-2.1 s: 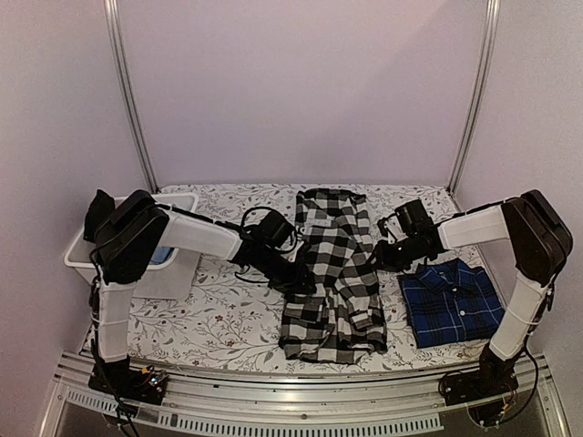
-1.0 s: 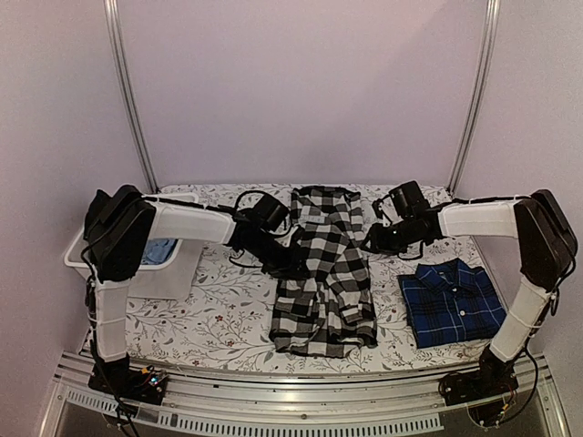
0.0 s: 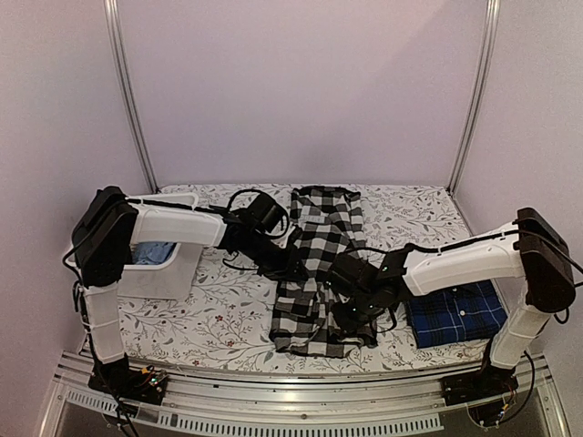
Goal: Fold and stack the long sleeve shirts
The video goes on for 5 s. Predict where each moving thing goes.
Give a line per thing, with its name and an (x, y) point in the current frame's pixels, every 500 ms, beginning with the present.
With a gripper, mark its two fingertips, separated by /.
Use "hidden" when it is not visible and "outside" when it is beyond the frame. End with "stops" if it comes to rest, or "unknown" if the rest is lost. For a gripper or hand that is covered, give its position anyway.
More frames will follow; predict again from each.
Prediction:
robot's left gripper: (300, 280)/(308, 279) (300, 280)/(308, 279) (299, 283)/(306, 282) (298, 284)/(305, 283) (299, 285)/(306, 284) (296, 298)/(303, 297) (295, 302)/(301, 301) (289, 298)/(297, 297) (276, 306)/(284, 305) (269, 309)/(277, 308) (263, 306)/(270, 304)
robot's right gripper: (339, 322)/(349, 318) (346, 319)/(351, 316) (339, 314)/(340, 314) (333, 321)/(334, 320) (325, 307)/(337, 302) (344, 312)/(349, 312) (345, 314)/(350, 315) (326, 283)/(331, 284) (309, 290)/(313, 291) (308, 305)/(312, 306) (322, 288)/(329, 290)

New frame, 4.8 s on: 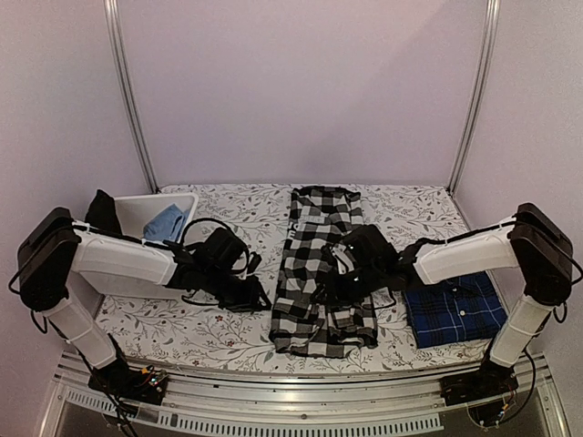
black and white checkered shirt: (324, 272) (324, 272) (324, 272) (324, 273) (324, 274) (324, 278) (323, 282) (322, 261) (322, 250) (322, 264) (323, 268)
robot's left gripper: (263, 308)/(271, 306) (261, 300)/(270, 298) (269, 307)/(279, 304) (277, 312)/(284, 310) (279, 315)/(284, 314) (282, 321)/(283, 321) (279, 329)/(279, 329) (290, 278)/(290, 278) (289, 276)/(289, 276) (279, 295)/(279, 295) (279, 291)/(279, 290)
robot's right gripper: (312, 299)/(317, 300) (357, 298)/(367, 301) (366, 302)/(380, 307) (362, 311)/(375, 317) (355, 315)/(364, 319) (357, 325)/(360, 327) (360, 330)/(360, 330) (355, 278)/(355, 278) (348, 274)/(349, 274) (349, 294)/(349, 294) (354, 292)/(355, 292)

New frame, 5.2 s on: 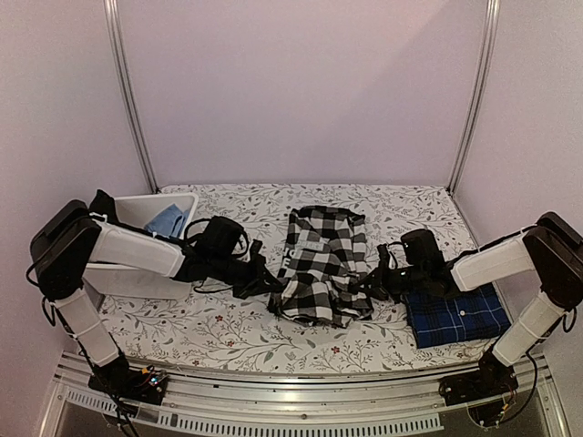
robot's left gripper: (280, 287)/(280, 287) (281, 295)/(283, 294) (271, 291)/(286, 284) (273, 283)/(287, 279) (294, 297)/(305, 296) (293, 309)/(305, 309) (292, 307)/(304, 308) (288, 285)/(301, 284) (303, 279)/(316, 279) (300, 306)/(311, 308) (297, 299)/(307, 301)
robot's right gripper: (355, 287)/(356, 288) (354, 289)/(356, 290) (358, 281)/(369, 288) (345, 285)/(352, 286) (341, 301)/(348, 301) (337, 282)/(346, 282) (324, 269)/(340, 268) (315, 274)/(329, 272) (323, 286)/(334, 285) (323, 279)/(336, 278) (304, 286)/(320, 283)

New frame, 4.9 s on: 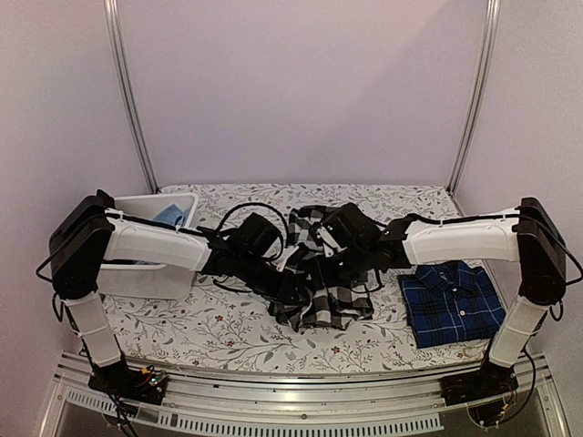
robot's left gripper: (299, 301)/(310, 303) (274, 287)/(285, 287) (278, 279)/(290, 278) (279, 272)/(291, 272) (260, 257)/(274, 256) (269, 305)/(282, 306) (279, 317)/(292, 317) (288, 319)/(295, 319) (295, 302)/(300, 301) (294, 296)/(298, 295) (295, 293)/(298, 292)
robot's right gripper: (303, 281)/(320, 278) (315, 293)/(322, 292) (315, 295)/(325, 293) (335, 293)/(358, 290) (363, 312)/(381, 311) (356, 308)/(373, 309) (359, 316)/(377, 316) (356, 314)/(370, 313) (355, 301)/(360, 301) (355, 301)/(362, 301) (355, 306)/(366, 305)

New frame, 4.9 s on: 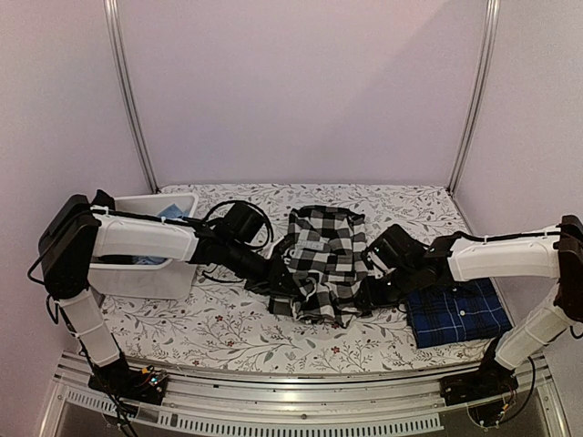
robot's left gripper: (295, 293)/(298, 292) (294, 292)/(298, 291) (295, 275)/(299, 273) (288, 257)/(294, 254) (271, 234)/(285, 227) (266, 233)/(278, 228) (283, 259)/(292, 256) (298, 270)/(306, 268) (312, 264)/(320, 262) (312, 260)/(320, 259) (285, 233)/(294, 231)
robot's right gripper: (355, 305)/(367, 304) (352, 314)/(364, 313) (352, 295)/(354, 295) (349, 250)/(359, 251) (350, 228)/(370, 231) (342, 279)/(348, 279) (326, 260)/(333, 262) (320, 260)/(333, 263) (334, 239)/(349, 244) (353, 252)/(364, 256) (362, 241)/(374, 245)

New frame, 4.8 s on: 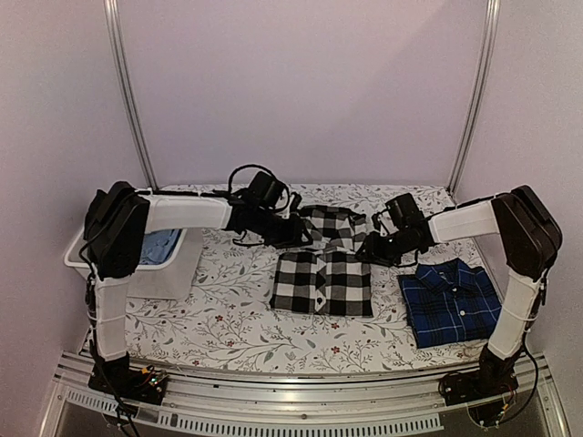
robot's left gripper: (302, 243)/(311, 242) (276, 245)/(286, 244) (282, 255)/(289, 254) (289, 250)/(295, 249) (277, 232)/(290, 230) (272, 286)/(283, 285) (273, 299)/(283, 298) (269, 300)/(281, 299) (266, 311)/(277, 309) (266, 311)/(275, 309) (271, 308)/(280, 307)
robot's right gripper: (357, 256)/(368, 259) (344, 232)/(357, 234) (339, 256)/(348, 256) (343, 259)/(356, 259) (326, 249)/(344, 248) (328, 272)/(347, 270) (328, 270)/(349, 268) (311, 291)/(333, 287) (323, 303)/(345, 300) (362, 307)/(380, 307) (368, 308)/(381, 309)

